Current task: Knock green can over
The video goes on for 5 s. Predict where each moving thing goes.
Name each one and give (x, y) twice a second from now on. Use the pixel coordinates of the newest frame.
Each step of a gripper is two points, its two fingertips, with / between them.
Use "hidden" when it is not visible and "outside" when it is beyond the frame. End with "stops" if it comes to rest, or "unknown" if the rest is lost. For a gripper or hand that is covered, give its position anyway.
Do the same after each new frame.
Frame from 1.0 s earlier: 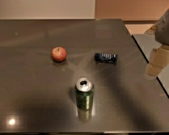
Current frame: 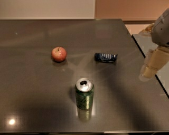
green soda can: (84, 94) (84, 94) (84, 94) (84, 94) (84, 94) (84, 94) (84, 93) (87, 89) (93, 80) (102, 74) (107, 73)
robot gripper: (139, 34)/(142, 80) (117, 44)/(121, 91) (101, 52)/(106, 101) (93, 57)/(99, 107) (85, 64)/(91, 114) (81, 69)/(86, 112) (79, 79)/(80, 102) (82, 74)/(82, 95) (87, 65)/(87, 86) (95, 60)/(96, 79) (99, 60)/(102, 79)

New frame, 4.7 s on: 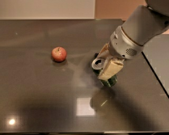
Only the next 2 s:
green soda can: (104, 73) (108, 73) (108, 75) (104, 79) (101, 83)
robot gripper: (97, 59)/(98, 78) (100, 60)/(103, 79) (100, 61)/(106, 83) (98, 62)/(107, 87) (95, 63)/(108, 92)

